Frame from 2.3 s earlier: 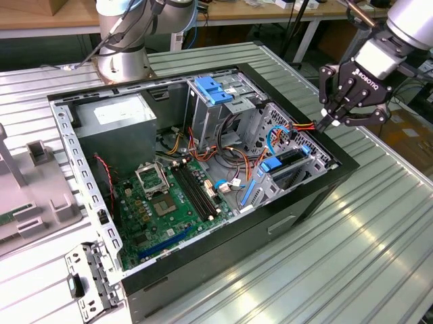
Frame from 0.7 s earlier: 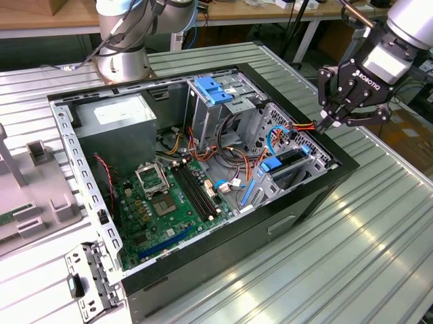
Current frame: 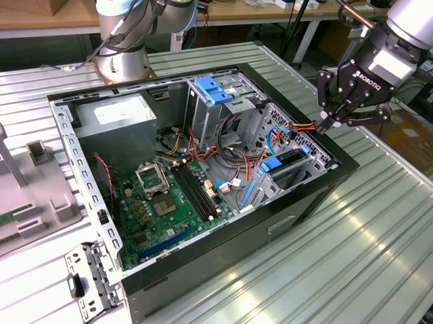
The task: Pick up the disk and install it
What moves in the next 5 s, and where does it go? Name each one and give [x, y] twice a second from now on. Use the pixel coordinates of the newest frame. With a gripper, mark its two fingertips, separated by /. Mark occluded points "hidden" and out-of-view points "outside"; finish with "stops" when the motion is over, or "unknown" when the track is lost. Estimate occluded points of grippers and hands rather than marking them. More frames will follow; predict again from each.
gripper: [321, 129]/[322, 129] [321, 129]/[322, 129] [321, 129]/[322, 130] [321, 130]/[322, 130] [321, 130]/[322, 130] [321, 131]/[322, 131] [321, 131]/[322, 132] [322, 132]/[322, 132] [323, 133]/[323, 133] [326, 134]/[326, 134] [329, 133]/[329, 133]

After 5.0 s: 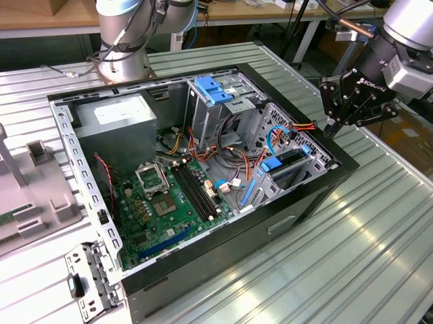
gripper: [329, 133]/[329, 133] [329, 132]/[330, 133] [328, 132]/[331, 133] [323, 130]/[337, 135] [323, 130]/[337, 134] [321, 129]/[335, 133] [320, 127]/[334, 132] [319, 127]/[333, 131] [318, 126]/[331, 130] [317, 124]/[330, 128] [313, 123]/[326, 127]

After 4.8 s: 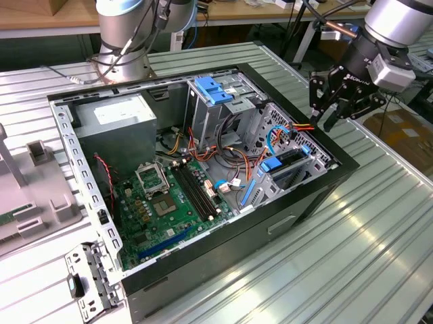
gripper: [316, 124]/[329, 128] [312, 123]/[325, 127] [312, 123]/[325, 127] [312, 124]/[324, 128] [312, 124]/[324, 128] [314, 125]/[321, 127] [316, 126]/[320, 127] [316, 126]/[320, 127] [316, 124]/[320, 125] [313, 125]/[317, 126] [312, 127]/[316, 128]

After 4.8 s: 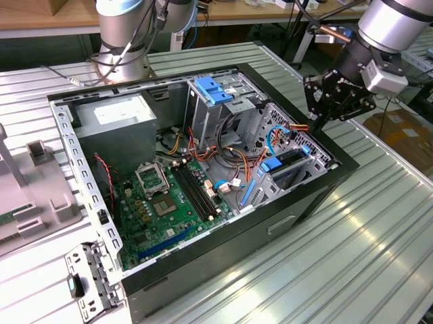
black SATA power connector with coloured wires: [312, 128] [309, 130] [307, 133] [304, 136] [301, 139] [299, 142] [296, 144] [294, 146] stops
gripper: [312, 126]/[316, 127] [312, 129]/[315, 130] [310, 131]/[314, 132] [308, 133]/[312, 134] [305, 136]/[308, 137] [301, 139]/[304, 141] [297, 143]/[301, 144] [295, 145]/[299, 146] stops

